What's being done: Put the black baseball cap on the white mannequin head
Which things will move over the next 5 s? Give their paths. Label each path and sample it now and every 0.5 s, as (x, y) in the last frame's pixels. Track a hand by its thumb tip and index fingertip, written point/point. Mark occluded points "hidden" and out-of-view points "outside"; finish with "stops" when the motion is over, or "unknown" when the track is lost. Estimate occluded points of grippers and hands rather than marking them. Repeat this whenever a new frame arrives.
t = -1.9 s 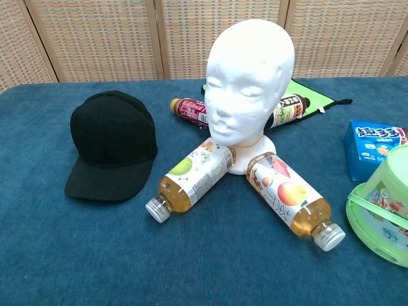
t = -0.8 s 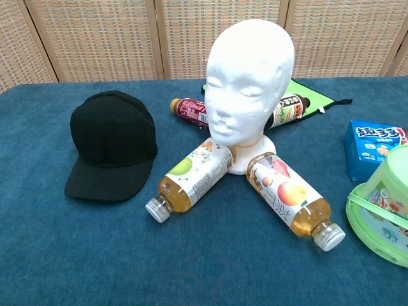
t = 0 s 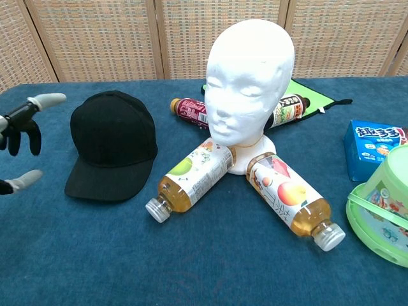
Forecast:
black baseball cap: (112, 146) (112, 146) (112, 146) (112, 146) (112, 146) (114, 145) (113, 136) (109, 121) (97, 86) (83, 47) (113, 13)
five-fingered robot hand: (41, 173)/(65, 98) (75, 185)/(98, 125) (78, 205)/(102, 143) (82, 201)/(107, 142) (92, 198)/(117, 146) (98, 189)/(120, 149) (100, 176)/(116, 151) (96, 155)/(109, 141) (77, 109)/(89, 102) (55, 71)/(70, 60) outside

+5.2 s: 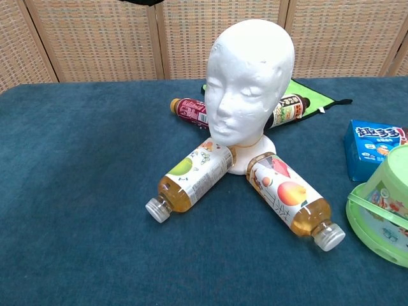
black baseball cap: (137, 1) hidden (280, 5) (276, 16) (269, 28) (265, 30) (262, 34) (258, 34) (256, 33) (258, 34) (260, 38)
five-fingered robot hand: outside outside (242, 5)/(262, 2) (257, 28)/(277, 15) (256, 44)/(275, 31) (245, 44)/(264, 30) (238, 38)/(262, 18) (234, 40)/(272, 10) (231, 45)/(275, 16) (234, 51)/(282, 22) (236, 62)/(284, 38)

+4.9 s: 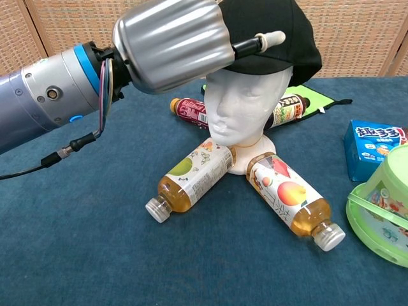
black baseball cap: (260, 37) (258, 41) (254, 52) (251, 60) (249, 62) (248, 65) (246, 67) (246, 70) (246, 72) (245, 74) (245, 75)
five-fingered robot hand: (236, 61)/(284, 37) (234, 69)/(284, 45) (232, 82)/(283, 63) (227, 91)/(276, 73) (224, 96)/(271, 80) (218, 106)/(265, 91) (209, 110)/(254, 94) (203, 121)/(248, 112) (202, 127)/(247, 117) (201, 131)/(246, 121) (181, 131)/(234, 110)

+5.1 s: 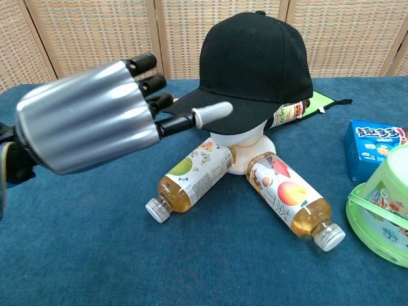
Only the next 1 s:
five-fingered robot hand: (177, 131)/(232, 108) (47, 131)/(93, 34) (5, 175)/(3, 56)

